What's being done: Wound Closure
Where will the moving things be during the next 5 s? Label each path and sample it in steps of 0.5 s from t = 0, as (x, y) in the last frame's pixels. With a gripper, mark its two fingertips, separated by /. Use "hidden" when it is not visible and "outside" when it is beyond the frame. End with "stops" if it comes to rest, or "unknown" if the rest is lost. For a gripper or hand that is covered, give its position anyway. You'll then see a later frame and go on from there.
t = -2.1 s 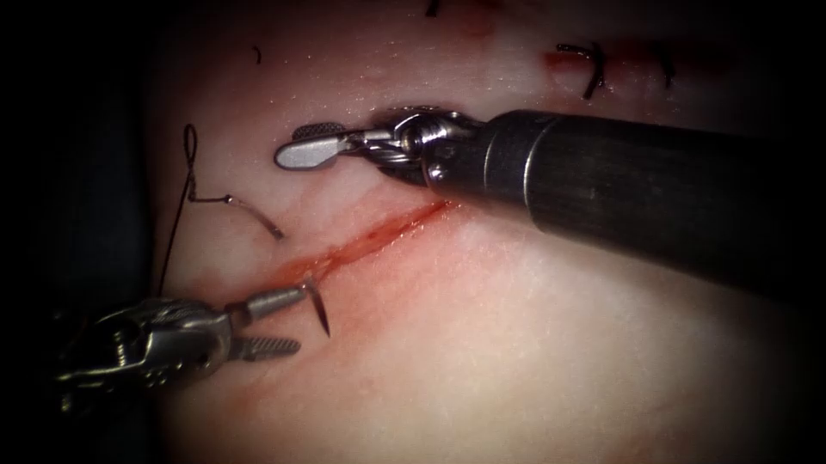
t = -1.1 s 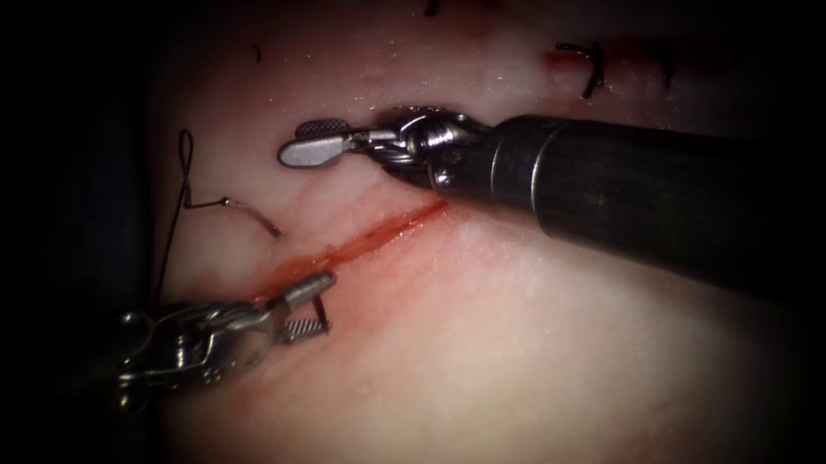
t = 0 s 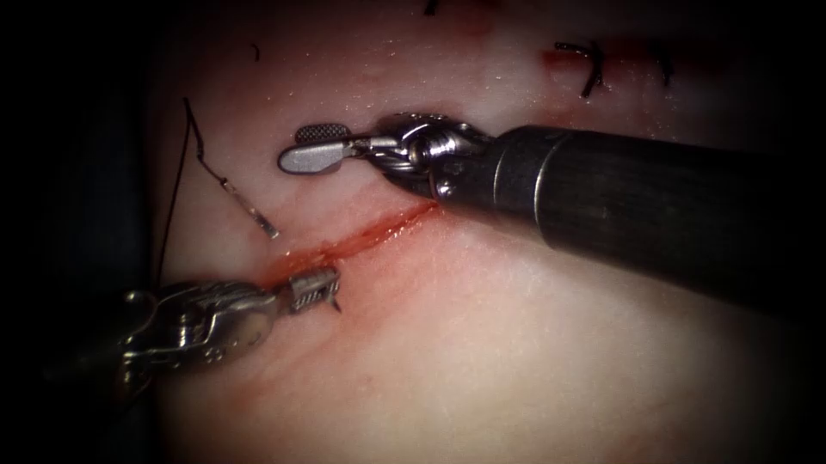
curved metal suture needle: (289, 250) (290, 250) (268, 258) (290, 293) (311, 321) (323, 349) (325, 372) (312, 307) (299, 243) (295, 215) (296, 211)
black suture thread: (181, 171) (179, 173) (172, 188) (197, 184) (209, 151) (213, 145) (226, 166) (237, 167) (248, 167) stops
left gripper: (336, 273)/(338, 289) (342, 277)/(345, 294) (330, 278)/(336, 299) (345, 321)/(350, 345) (347, 335)/(353, 356) (337, 345)/(342, 364) (337, 363)/(339, 381) (336, 337)/(337, 359) (335, 311)/(335, 336) (335, 296)/(335, 322) (337, 289)/(337, 314)
right gripper: (277, 161)/(296, 134) (279, 161)/(296, 134) (284, 160)/(301, 133) (288, 159)/(305, 131) (295, 159)/(308, 135) (317, 152)/(321, 145) (334, 147)/(338, 136) (341, 145)/(349, 128) (347, 143)/(361, 120) (340, 158)/(350, 132) (324, 186)/(325, 158)

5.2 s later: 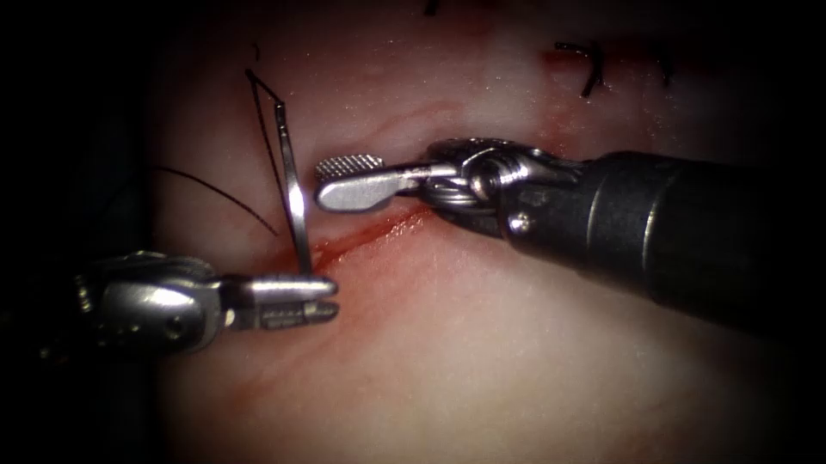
curved metal suture needle: (297, 210) (299, 219) (306, 218) (315, 214) (329, 205) (347, 200) (339, 232) (335, 246) (335, 243) (322, 242) (311, 247)
black suture thread: (253, 165) (253, 165) (256, 166) (258, 166) (262, 165) (266, 165) (255, 170) (249, 173) (247, 182) (240, 192) (231, 204)
left gripper: (338, 286)/(338, 311) (338, 298)/(338, 320) (345, 305)/(345, 329) (331, 300)/(336, 338) (304, 290)/(317, 356) (306, 321)/(312, 371) (312, 300)/(312, 319) (306, 274)/(306, 286) (303, 264)/(303, 275) (308, 267)/(306, 285) (311, 273)/(308, 306)
right gripper: (318, 197)/(315, 168) (296, 218)/(298, 179) (275, 215)/(270, 180) (281, 206)/(276, 179) (293, 184)/(291, 167) (309, 169)/(307, 156) (296, 194)/(295, 174) (291, 205)/(289, 183) (291, 204)/(289, 182) (278, 193)/(276, 169) (261, 190)/(257, 164)

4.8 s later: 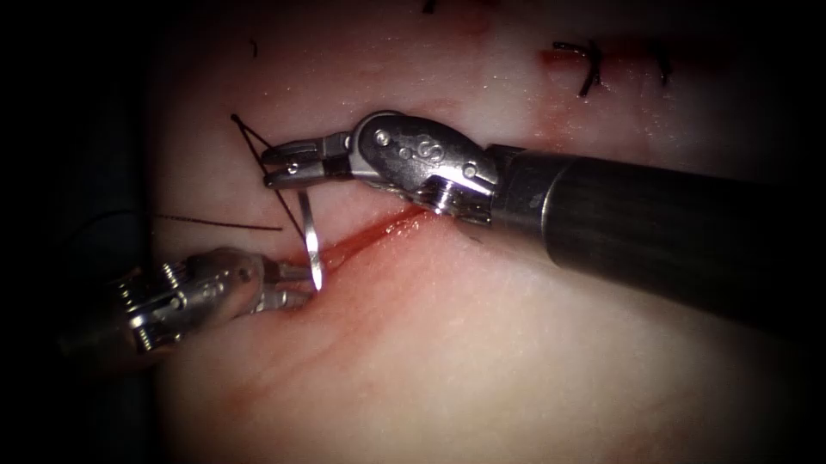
curved metal suture needle: (311, 242) (315, 255) (312, 259) (308, 262) (302, 263) (299, 264) (297, 270) (294, 272) (296, 287) (302, 311) (307, 335)
black suture thread: (235, 197) (228, 216) (226, 222) (223, 220) (215, 211) (216, 207) (214, 205) (212, 200) (204, 202) (191, 211) (178, 219)
left gripper: (314, 273)/(308, 300) (304, 273)/(304, 306) (299, 274)/(298, 308) (289, 273)/(292, 308) (318, 333)/(323, 368) (320, 359)/(325, 391) (316, 367)/(321, 399) (315, 368)/(319, 400) (309, 370)/(315, 400) (302, 374)/(311, 402) (296, 378)/(307, 405)
right gripper: (266, 182)/(263, 157) (261, 208)/(257, 182) (260, 219)/(255, 193) (259, 229)/(255, 203) (257, 233)/(254, 208) (254, 220)/(250, 195) (248, 217)/(244, 193) (244, 218)/(242, 194) (242, 232)/(241, 209) (238, 259)/(237, 234) (235, 285)/(234, 259)

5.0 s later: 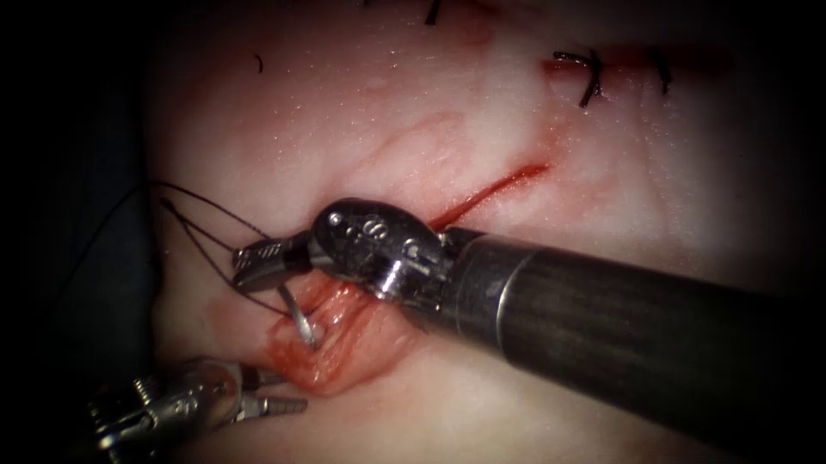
curved metal suture needle: (307, 335) (322, 351) (331, 361) (333, 368) (339, 373) (342, 380) (349, 382) (357, 389) (364, 396) (375, 405) (386, 416)
black suture thread: (178, 219) (194, 237) (217, 237) (216, 240) (212, 242) (211, 249) (219, 246) (226, 250) (232, 256) (240, 266) (251, 278)
left gripper: (296, 378)/(307, 405) (290, 378)/(300, 404) (286, 378)/(297, 404) (283, 377)/(293, 403) (279, 377)/(290, 401) (276, 378)/(287, 401) (276, 377)/(287, 398) (276, 376)/(285, 396) (275, 375)/(284, 394) stops
right gripper: (235, 285)/(234, 259) (253, 309)/(250, 283) (278, 320)/(274, 294) (277, 327)/(274, 300) (278, 335)/(275, 307) (280, 347)/(277, 318) (288, 348)/(286, 321) (295, 357)/(294, 333) (303, 369)/(301, 345) (313, 379)/(310, 357) (325, 393)/(324, 373)

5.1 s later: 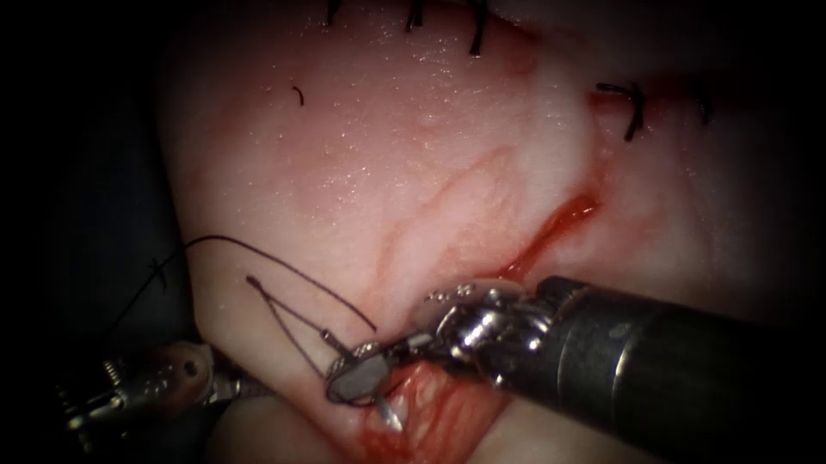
curved metal suture needle: (388, 418) (370, 349) (352, 289) (339, 307) (345, 333) (357, 341) (365, 343) (372, 346) (372, 344) (371, 338) (386, 329)
black suture thread: (253, 281) (256, 233) (256, 193) (241, 198) (242, 214) (250, 225) (255, 230) (259, 235) (253, 239) (245, 241) (254, 234)
left gripper: (271, 371)/(279, 391) (230, 353)/(240, 378) (194, 332)/(204, 362) (235, 326)/(239, 357) (270, 333)/(272, 363) (270, 334)/(273, 363) (267, 334)/(269, 363) (263, 335)/(266, 362) (258, 335)/(261, 362) stops
right gripper: (328, 396)/(327, 376) (317, 328)/(318, 314) (308, 269)/(311, 266) (291, 287)/(296, 294) (293, 315)/(298, 322) (306, 324)/(311, 333) (312, 327)/(318, 338) (319, 330)/(325, 343) (315, 332)/(322, 347) (308, 332)/(317, 346) (321, 321)/(329, 336)

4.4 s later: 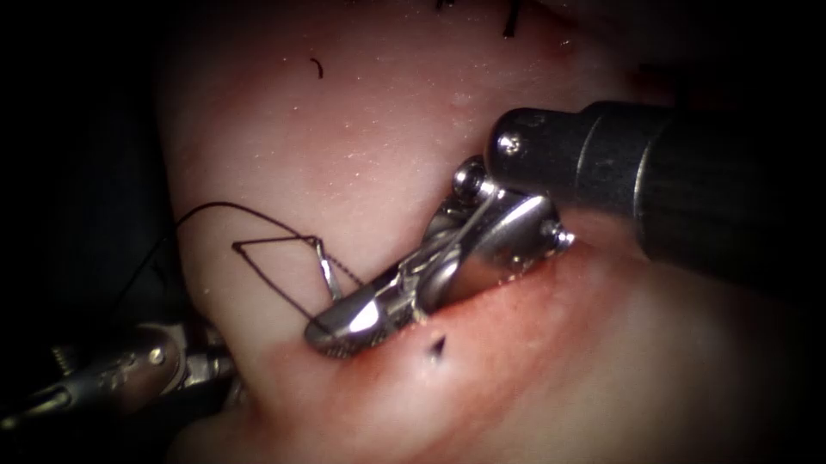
curved metal suture needle: (368, 340) (383, 331) (395, 317) (400, 299) (405, 281) (396, 258) (343, 258) (318, 260) (304, 261) (290, 263) (285, 270)
black suture thread: (243, 242) (252, 235) (259, 227) (262, 218) (265, 209) (338, 134) (315, 121) (284, 128) (258, 134) (231, 139) (208, 150)
left gripper: (253, 335)/(257, 362) (253, 335)/(257, 362) (252, 335)/(256, 363) (249, 336)/(253, 364) (246, 336)/(250, 365) (239, 338)/(244, 365) (228, 342)/(233, 370) (251, 345)/(256, 370) (283, 347)/(286, 369) (322, 367)/(324, 385) (324, 380)/(325, 395)
right gripper: (306, 334)/(315, 348) (319, 323)/(327, 338) (328, 311)/(336, 326) (331, 296)/(339, 309) (335, 280)/(343, 292) (367, 249)/(377, 272) (322, 243)/(334, 268) (314, 229)/(324, 242) (321, 211)/(328, 210) (327, 204)/(330, 188) (316, 230)/(317, 203)

